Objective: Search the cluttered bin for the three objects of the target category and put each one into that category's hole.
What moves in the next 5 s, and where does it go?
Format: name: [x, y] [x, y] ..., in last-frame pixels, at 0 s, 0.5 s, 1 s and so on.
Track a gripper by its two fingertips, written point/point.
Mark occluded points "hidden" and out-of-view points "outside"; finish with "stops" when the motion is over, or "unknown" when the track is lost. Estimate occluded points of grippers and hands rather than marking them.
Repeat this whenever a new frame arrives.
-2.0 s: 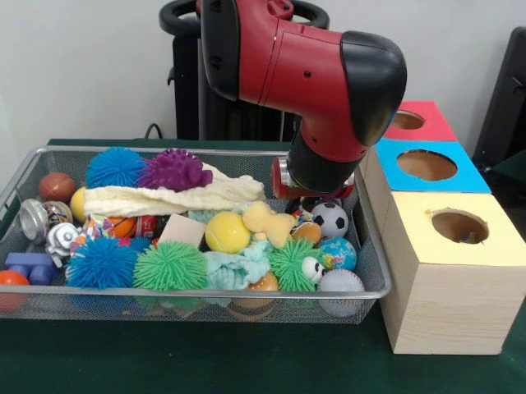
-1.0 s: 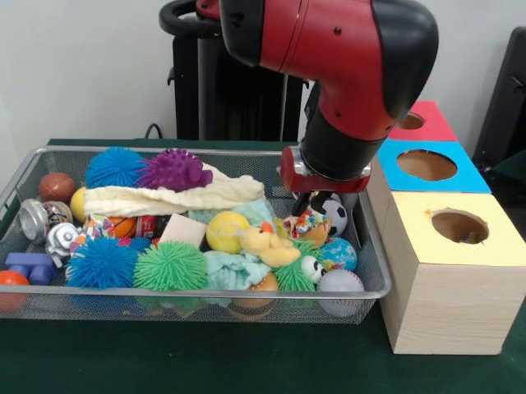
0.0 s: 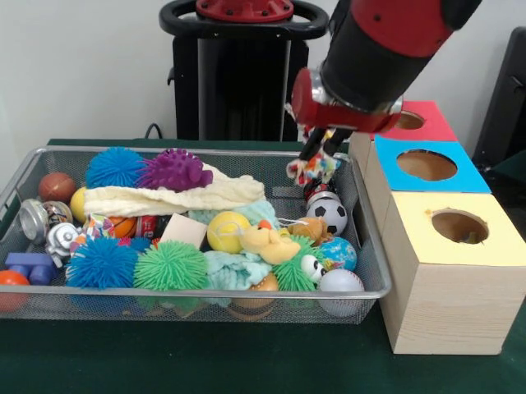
multicolored fabric scrunchie: [311, 153] [332, 133] [383, 131] [457, 146] [477, 168] [435, 186] [420, 204] [443, 206] [466, 210] [474, 215] [478, 218]
gripper: [309, 164]/[309, 164] [326, 138]/[326, 138] [374, 140]/[374, 140] [448, 154]/[448, 154] [479, 175]/[478, 175] [437, 194]/[436, 194] [420, 212]/[420, 212] [442, 211]/[442, 211] [466, 214]/[466, 214] [480, 222]/[480, 222] [482, 229]/[481, 229]

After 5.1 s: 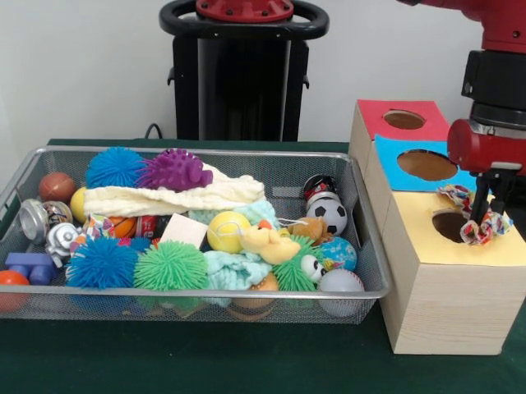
multicolored fabric scrunchie: [478, 218] [470, 218] [463, 219] [459, 225] hidden hidden hidden hidden hidden hidden hidden
gripper: [481, 229]/[481, 229] [472, 227]/[472, 227] [455, 229]/[454, 229] [448, 241]/[448, 241] [446, 255]/[445, 255] [439, 280]/[439, 280] [441, 283]/[440, 283] [438, 279]/[438, 279] [429, 273]/[429, 273] stops

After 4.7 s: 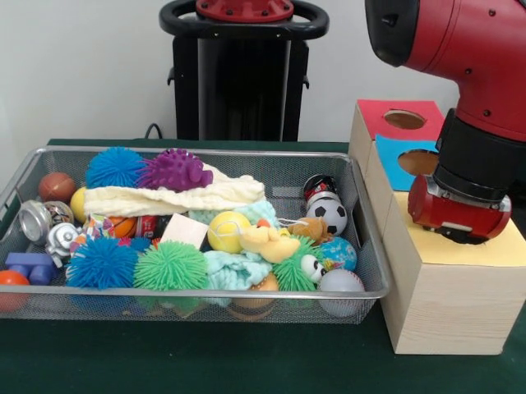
multicolored fabric scrunchie: hidden hidden hidden hidden hidden hidden hidden hidden [460, 235] [460, 226] [462, 214]
gripper: [428, 276]/[428, 276] [429, 276]/[428, 276] [441, 277]/[430, 275] [444, 277]/[431, 275] [439, 276]/[439, 276] [439, 276]/[439, 276] [439, 263]/[439, 263] [442, 247]/[442, 247] [453, 237]/[453, 237] [449, 215]/[449, 215] [451, 200]/[449, 199]

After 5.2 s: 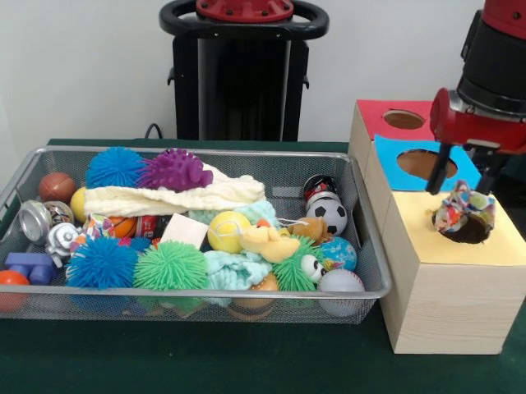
gripper: [467, 196]/[437, 192] [476, 187]/[441, 182] [471, 183]/[435, 178] [485, 166]/[447, 161] [497, 149]/[458, 144] [487, 141]/[477, 140] [486, 136]/[486, 136] [482, 137]/[482, 137] [465, 153]/[465, 153] [451, 171]/[451, 171] [450, 183]/[450, 183]

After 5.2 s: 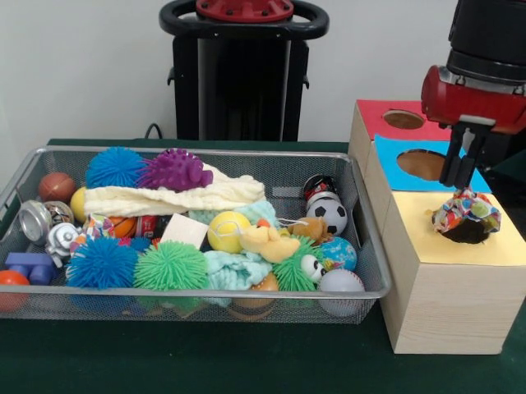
multicolored fabric scrunchie: [466, 211] [467, 213] [469, 217] [470, 221] [473, 225] [477, 229] [479, 230] [479, 231] stops
gripper: [449, 184]/[449, 184] [450, 186]/[450, 186] [450, 195]/[450, 195] [455, 202]/[455, 202] [452, 210]/[452, 210] [447, 220]/[447, 220] [444, 230]/[444, 230] [434, 245]/[434, 245] [430, 264]/[430, 264] stops

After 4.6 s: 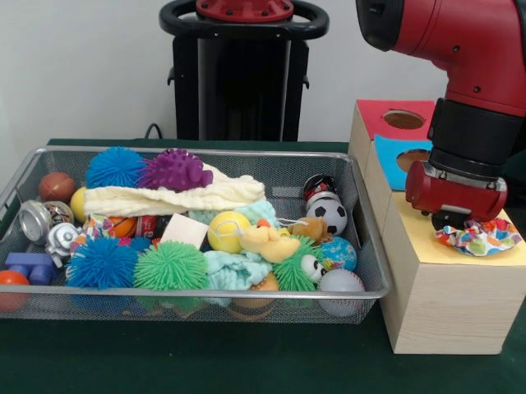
gripper: [430, 266]/[430, 266] [430, 259]/[430, 259] [437, 236]/[437, 236] [443, 221]/[443, 221] [451, 203]/[451, 203] [445, 177]/[445, 177] [472, 171]/[472, 171] outside outside outside outside

